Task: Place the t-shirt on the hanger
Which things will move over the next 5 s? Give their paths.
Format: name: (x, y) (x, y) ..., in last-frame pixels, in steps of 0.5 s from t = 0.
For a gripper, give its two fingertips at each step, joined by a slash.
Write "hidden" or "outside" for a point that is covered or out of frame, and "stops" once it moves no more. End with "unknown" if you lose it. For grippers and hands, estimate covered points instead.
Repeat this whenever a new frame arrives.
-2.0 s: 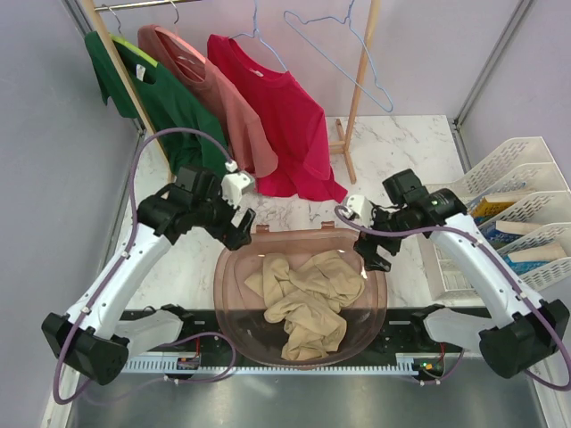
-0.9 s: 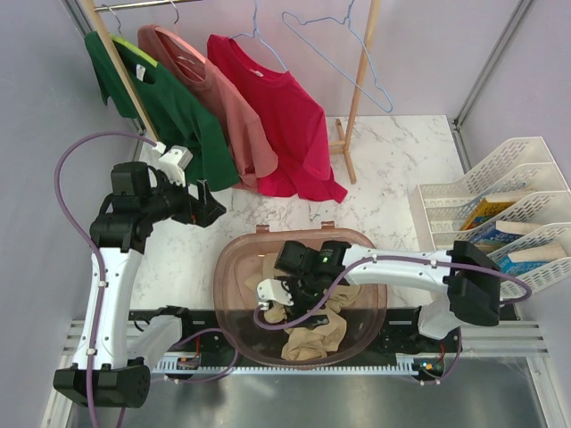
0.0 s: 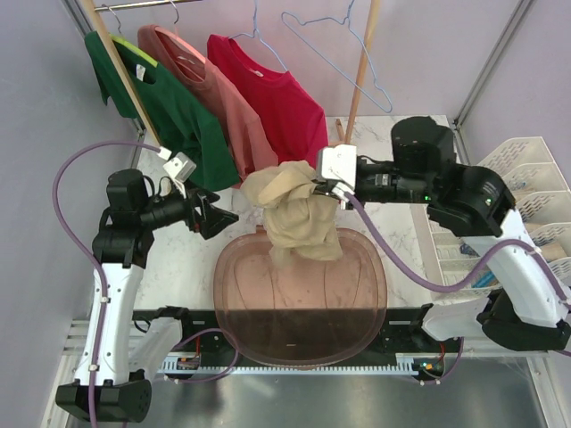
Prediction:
tan t-shirt: (297, 210) (296, 225) (296, 227) (288, 223) (280, 230) (275, 251) (271, 273) (270, 276) (270, 276) (270, 274) (276, 261)
robot's left gripper: (220, 197)/(237, 216) (249, 212)/(255, 242) (220, 193)/(241, 223) (255, 215)/(267, 248) (266, 212)/(272, 226) (255, 229)/(255, 229) (254, 225)/(254, 225) (256, 230)/(256, 230) (255, 229)/(255, 229) (245, 218)/(245, 218) (253, 160)/(253, 160)
robot's right gripper: (307, 185)/(307, 185) (299, 189)/(299, 189) (300, 181)/(300, 181) (287, 171)/(287, 171) (289, 169)/(289, 169) (297, 209)/(315, 202) (322, 248)/(332, 212) (302, 265)/(296, 236) (281, 263)/(279, 253) (301, 220)/(301, 220) (360, 150)/(360, 150)

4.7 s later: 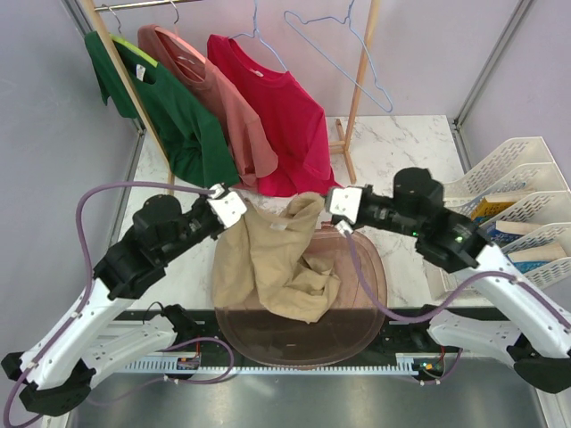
tan t-shirt: (270, 259) (279, 263) (287, 268) (292, 269) stops
light blue wire hanger: (341, 52) (341, 52) (341, 52) (341, 52) (341, 52) (341, 52) (341, 51) (342, 46) (337, 42) (346, 41) (353, 126)
robot's left gripper: (241, 198)/(241, 198) (236, 133)/(236, 133) (245, 210)/(245, 210) (254, 248)/(254, 248) (247, 218)/(256, 238) (246, 193)/(258, 217) (241, 189)/(255, 211) (243, 187)/(257, 210) (244, 188)/(258, 209) (245, 188)/(259, 211) (256, 201)/(265, 229)
robot's right gripper: (320, 196)/(320, 196) (393, 132)/(393, 132) (353, 203)/(353, 203) (342, 246)/(342, 246) (330, 226)/(341, 194) (375, 89)/(409, 65) (362, 72)/(383, 60) (370, 59)/(370, 59) (363, 59)/(363, 59) (376, 59)/(376, 59) (414, 143)/(414, 143)

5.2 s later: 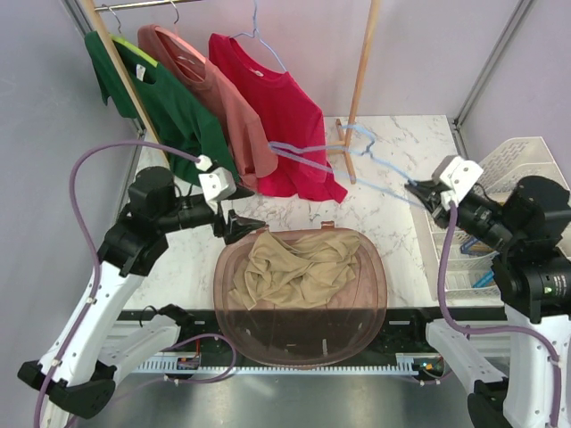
light blue wire hanger: (351, 164) (321, 221) (303, 247) (305, 244) (310, 242) (344, 239) (350, 234) (348, 233) (342, 237) stops
robot's left gripper: (255, 194)/(265, 222) (245, 211)/(255, 241) (267, 233)/(269, 258) (275, 249)/(275, 249) (281, 249)/(281, 250) (267, 227)/(275, 251) (266, 226)/(274, 252) (266, 230)/(273, 255) (258, 234)/(263, 250) (257, 237)/(262, 249) (261, 244)/(263, 252)
robot's right gripper: (408, 180)/(408, 180) (354, 228)/(354, 228) (339, 235)/(339, 235) (336, 248)/(338, 213) (318, 233)/(318, 233) (356, 236)/(356, 236) (369, 229)/(369, 229) (360, 228)/(360, 228) (342, 232)/(342, 232) stops

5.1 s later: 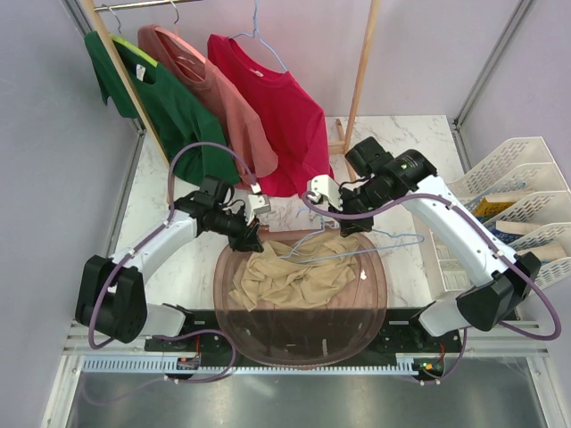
tan t-shirt: (295, 272) (295, 270) (292, 266) (291, 265) (290, 264) (287, 263) (284, 264) stops
light blue wire hanger: (339, 239) (335, 236) (322, 230) (323, 227) (323, 226) (319, 224) (317, 226) (317, 230) (317, 232) (315, 230) (312, 232)
robot's left gripper: (262, 247)/(263, 250) (284, 239)/(284, 239) (298, 227)/(298, 227) (259, 210)/(268, 239) (215, 243)/(232, 275) (216, 242)/(232, 270) (217, 219)/(217, 219) (226, 221)/(235, 245) (250, 221)/(254, 247) (272, 229)/(273, 237) (296, 230)/(297, 236)
robot's right gripper: (342, 234)/(342, 234) (338, 229)/(338, 229) (327, 227)/(327, 227) (330, 223)/(330, 223) (331, 223)/(331, 223) (329, 220)/(329, 220) (330, 225)/(330, 225) (330, 227)/(330, 227) (330, 227)/(330, 227) (326, 227)/(326, 227) (319, 227)/(319, 227)

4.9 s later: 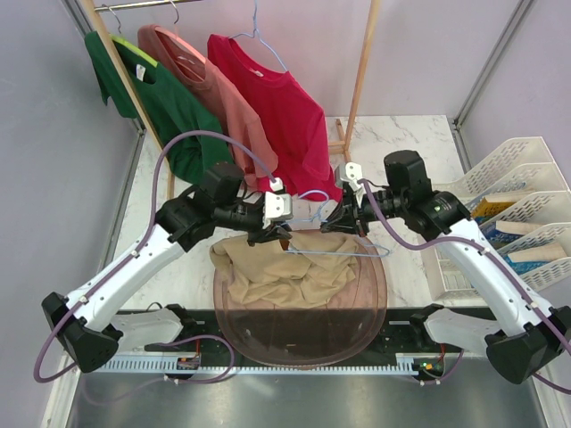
tan t-shirt: (285, 268) (285, 268) (285, 266) (283, 264) (285, 264) (280, 262) (281, 259) (279, 256) stops
light blue wire hanger: (312, 232) (311, 232) (312, 231) (307, 230) (301, 229) (286, 224) (279, 218) (276, 214) (276, 214) (272, 214) (269, 214)
robot's left gripper: (292, 232)/(292, 237) (277, 217)/(280, 240) (271, 233)/(271, 238) (297, 226)/(297, 228) (306, 225)/(306, 225) (288, 221)/(288, 221) (288, 212)/(288, 212) (280, 204)/(280, 204) (280, 203)/(280, 203) (269, 199)/(269, 199) (265, 208)/(265, 208)
robot's right gripper: (321, 227)/(321, 227) (321, 228)/(321, 228) (322, 229)/(322, 229) (318, 227)/(318, 227) (313, 226)/(313, 218) (353, 214)/(362, 197) (342, 245)/(348, 230) (314, 255)/(320, 233) (318, 253)/(323, 234) (340, 227)/(340, 227) (350, 216)/(350, 216)

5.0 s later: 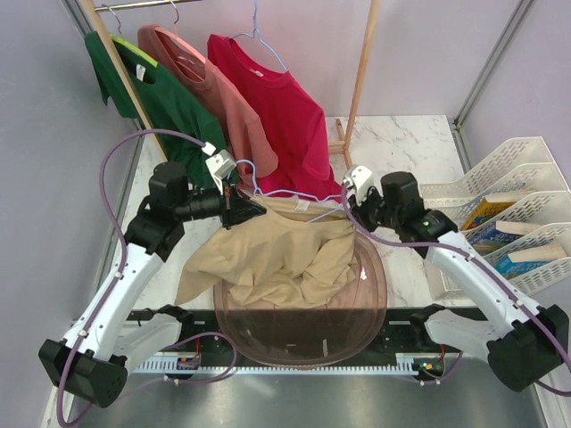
tan t-shirt: (276, 253) (279, 250) (282, 248) (287, 246) (292, 248) (294, 249) (294, 250) (296, 249) (297, 249) stops
light blue wire hanger: (269, 214) (277, 211) (285, 209) (293, 208) (299, 212) (300, 216) (300, 216) (301, 214) (301, 212) (302, 209) (302, 207)
robot's left gripper: (265, 208)/(265, 208) (259, 209)/(259, 209) (287, 208)/(287, 208) (281, 199)/(281, 199) (299, 207)/(299, 207) (293, 212)/(293, 212) (296, 214)/(296, 214) (297, 219)/(297, 219) (258, 207)/(262, 217) (228, 202)/(237, 222) (266, 172)/(273, 208)
robot's right gripper: (350, 216)/(350, 216) (351, 207)/(351, 207) (346, 197)/(346, 197) (347, 195)/(347, 195) (322, 205)/(322, 205) (331, 197)/(331, 197) (330, 207)/(330, 207) (328, 214)/(329, 213) (339, 204)/(339, 204) (345, 201)/(345, 201) (338, 198)/(338, 198)

